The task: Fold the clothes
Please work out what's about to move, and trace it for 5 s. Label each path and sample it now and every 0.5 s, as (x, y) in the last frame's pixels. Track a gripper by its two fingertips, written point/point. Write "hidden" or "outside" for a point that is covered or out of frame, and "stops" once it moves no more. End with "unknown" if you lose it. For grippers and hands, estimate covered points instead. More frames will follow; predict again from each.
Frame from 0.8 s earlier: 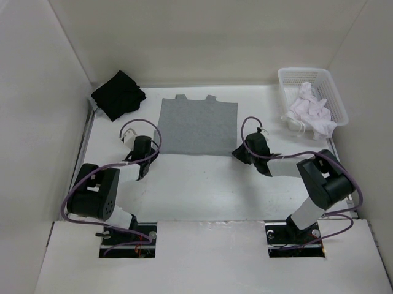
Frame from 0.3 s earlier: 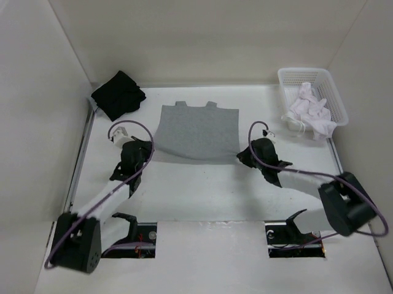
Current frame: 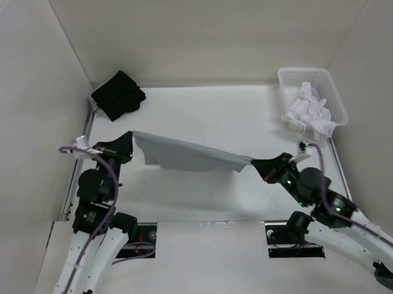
grey tank top: (190, 155) (195, 182) (205, 159) (206, 154) (206, 160) (207, 163) (208, 164) (208, 164) (199, 164) (188, 164) (185, 163)
robot's left gripper: (129, 132)/(130, 131) (133, 135)/(134, 134) (152, 133)/(153, 132) (155, 133)/(156, 132) (153, 161)/(154, 161) (149, 171)/(153, 167) (194, 161)/(199, 160) (173, 157)/(178, 155) (173, 151)/(177, 149) (158, 146)/(162, 143) (146, 144)/(150, 140)
robot's right gripper: (252, 159)/(252, 159) (261, 151)/(261, 151) (245, 131)/(245, 131) (253, 132)/(253, 132) (253, 161)/(253, 161) (251, 168)/(260, 173) (247, 160)/(254, 164) (244, 162)/(245, 162) (241, 156)/(241, 156) (188, 148)/(188, 148) (165, 162)/(172, 162)

